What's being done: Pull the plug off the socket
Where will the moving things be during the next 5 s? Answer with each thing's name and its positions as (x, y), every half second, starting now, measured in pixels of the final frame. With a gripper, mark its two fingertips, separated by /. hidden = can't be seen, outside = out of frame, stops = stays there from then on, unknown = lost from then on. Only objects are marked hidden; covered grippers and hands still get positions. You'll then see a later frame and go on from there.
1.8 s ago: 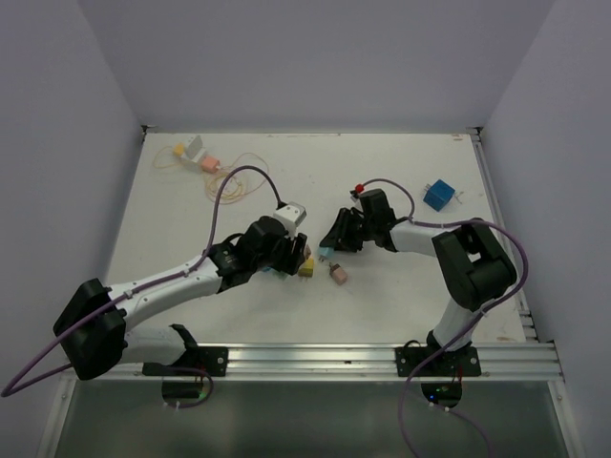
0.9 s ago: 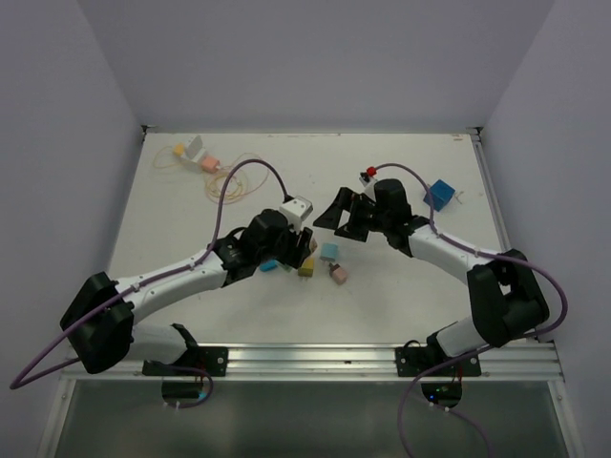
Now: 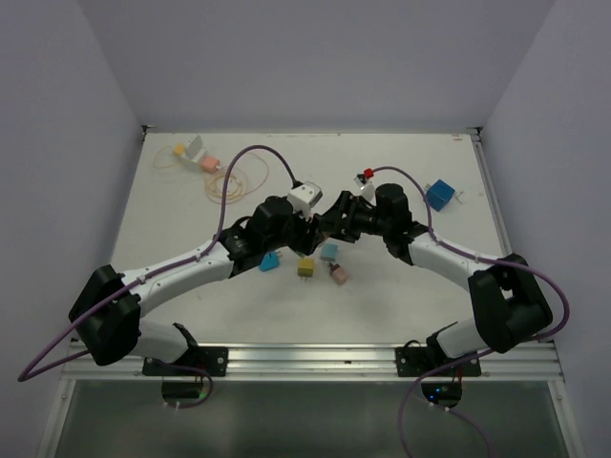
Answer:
pink cube socket: (314, 233) (316, 230) (318, 226) (319, 219) (321, 219) (322, 220) (323, 220) (322, 213) (347, 177) (372, 170) (386, 198)
green plug: (300, 251) (302, 250) (309, 245) (310, 234) hidden hidden hidden (313, 227) hidden hidden hidden
robot's left gripper: (306, 225)/(323, 236) (302, 222)/(326, 237) (286, 227)/(314, 239) (284, 229)/(307, 237) (296, 229)/(319, 243) (300, 229)/(319, 242) (306, 230)/(318, 238) (306, 233)/(317, 241) (291, 266)/(303, 273) (280, 259)/(293, 264) (291, 230)/(304, 234)
robot's right gripper: (310, 226)/(321, 232) (312, 227)/(323, 232) (315, 225)/(326, 230) (316, 215)/(326, 220) (317, 213)/(327, 219) (317, 213)/(327, 219) (317, 213)/(328, 219) (319, 209)/(328, 216) (361, 151)/(370, 161) (368, 162)/(379, 171) (380, 193)/(395, 200)

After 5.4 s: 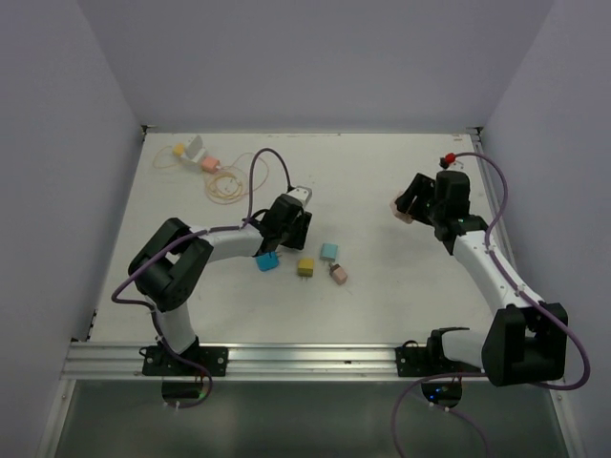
pink cube socket: (405, 207) (422, 218) hidden hidden hidden hidden hidden hidden hidden hidden hidden
salmon plug: (209, 164) (209, 164) (209, 164) (209, 164) (209, 164) (209, 164) (209, 164) (209, 164) (210, 165) (227, 179) (246, 194)
coiled yellow and pink cables: (230, 181) (230, 181) (230, 181) (230, 181) (230, 181) (230, 181) (230, 181) (230, 181) (230, 181) (247, 196) (264, 211)
robot's left gripper: (290, 234)/(304, 239) (281, 205)/(311, 213) (219, 196)/(253, 198) (214, 199)/(248, 199) (213, 199)/(247, 200) (211, 203)/(245, 203) (192, 190)/(223, 182) (177, 149)/(207, 144) (180, 149)/(207, 150) (189, 153)/(210, 154) (201, 172)/(221, 173)
robot's right gripper: (399, 201)/(417, 209) (426, 216)/(446, 224) (428, 225)/(447, 231) (426, 211)/(445, 218) (418, 215)/(449, 224) (399, 195)/(430, 206) (375, 219)/(402, 225) (361, 228)/(388, 230) (355, 232)/(380, 235) stops

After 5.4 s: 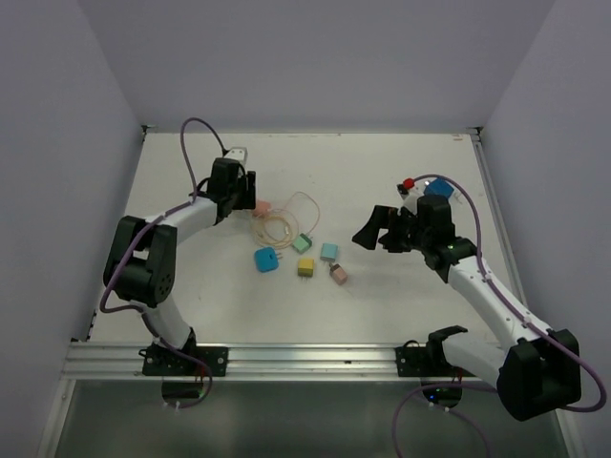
green plug: (302, 243) (313, 254) stops
salmon plug: (262, 207) (281, 217) (278, 217) (279, 218) (277, 218) (276, 218) (277, 217) (278, 217) (276, 217) (273, 217) (271, 217)
coiled yellow and pink cables: (280, 224) (295, 235) stops
robot's left gripper: (234, 199)/(253, 200) (245, 215)/(274, 216) (242, 195)/(271, 197) (249, 198)/(272, 202) (257, 202)/(266, 203) (258, 203)/(265, 203) (261, 205)/(268, 206) (262, 205)/(267, 205) (261, 204)/(266, 204) (254, 205)/(259, 205) (253, 176)/(258, 175)
robot's right gripper: (353, 238)/(378, 239) (346, 239)/(370, 240) (308, 210)/(330, 214) (284, 196)/(302, 202) (274, 204)/(289, 212) (266, 207)/(279, 214) (270, 206)/(273, 207) (271, 206)/(275, 207) (267, 213)/(274, 214) (261, 215)/(268, 215) (258, 216)/(265, 216)

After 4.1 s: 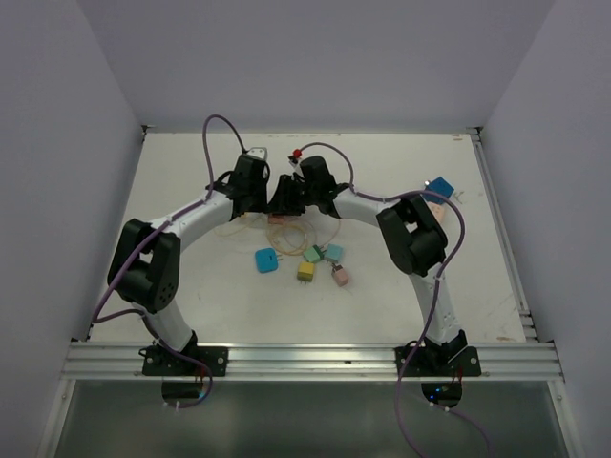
white plug: hidden hidden (235, 164) (242, 205) (257, 255) (267, 269) (267, 280) (266, 286) stops
robot's left gripper: (260, 204)/(265, 204) (254, 205)/(259, 205) (250, 171)/(255, 170) (243, 196)/(248, 196) (260, 263)/(264, 263) (270, 271)/(274, 270) (247, 278)/(269, 273) (221, 222)/(251, 215) (235, 214)/(264, 211) (240, 221)/(266, 218) (238, 220)/(267, 219)
robot's right gripper: (266, 213)/(273, 214) (261, 215)/(268, 215) (258, 216)/(265, 216) (260, 224)/(273, 223) (272, 213)/(294, 208) (293, 243)/(316, 237) (295, 243)/(317, 236) (301, 240)/(324, 231) (309, 247)/(333, 238) (311, 249)/(334, 240) (313, 251)/(336, 242)

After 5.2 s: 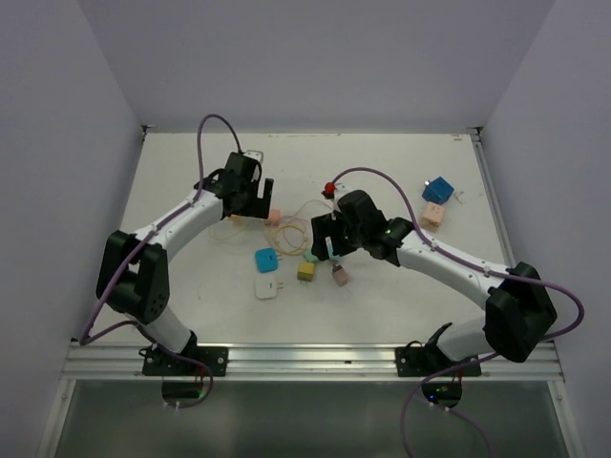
salmon plug: (272, 217) (272, 217) (272, 217) (273, 210) (273, 204) (272, 204) (272, 204) (273, 205) (271, 195) (275, 210) (277, 210)
orange-yellow plug: (236, 214) (236, 214) (236, 214) (239, 216) (241, 220) (240, 220) (240, 220) (242, 222) (240, 223) (244, 241) (248, 240)
robot's left gripper: (234, 208)/(264, 213) (241, 187)/(261, 209) (244, 203)/(259, 226) (253, 202)/(265, 218) (250, 202)/(266, 214) (246, 201)/(266, 216) (250, 206)/(266, 221) (252, 208)/(266, 220) (250, 202)/(267, 213) (255, 219)/(271, 231) (259, 216)/(275, 228)
robot's right gripper: (313, 251)/(337, 242) (312, 263)/(334, 255) (312, 264)/(333, 255) (312, 264)/(333, 256) (312, 265)/(334, 256) (314, 269)/(336, 260) (315, 269)/(336, 261) (313, 268)/(335, 260) (291, 222)/(313, 224) (276, 199)/(295, 205) (270, 206)/(282, 211)

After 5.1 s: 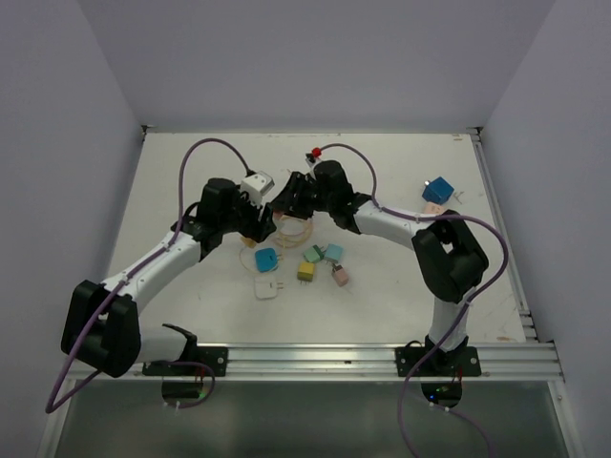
white cube socket: (262, 225) (266, 220) (277, 202) (278, 202) (267, 221) (255, 214) (241, 197) (240, 184) (237, 184) (244, 183) (251, 182)
salmon plug: (278, 210) (281, 204) (291, 183) (299, 168) (338, 119) (338, 180) (323, 244) (312, 246) (295, 242) stops
orange-yellow plug: (248, 239) (253, 234) (265, 216) (266, 215) (252, 234) (244, 231) (236, 217) (240, 205) (239, 205) (247, 204) (254, 202)
coiled yellow and pink cables: (291, 228) (292, 226) (297, 216) (300, 211) (326, 201) (314, 203) (309, 200) (307, 201) (298, 203) (301, 206) (304, 209)
robot's left gripper: (259, 216)/(275, 227) (262, 211)/(279, 223) (272, 190)/(289, 202) (274, 185)/(291, 197) (256, 219)/(273, 229) (239, 208)/(259, 213) (228, 197)/(250, 195) (228, 186)/(249, 181) (227, 187)/(248, 180) (231, 188)/(251, 180) (238, 184)/(257, 176)
robot's right gripper: (269, 207)/(278, 210) (275, 200)/(281, 202) (286, 175)/(292, 177) (291, 169)/(297, 171) (344, 104)/(351, 107) (335, 191)/(341, 194) (315, 247)/(321, 249) (301, 241)/(307, 242) (286, 241)/(297, 243) (300, 229)/(318, 229) (289, 201)/(307, 198)

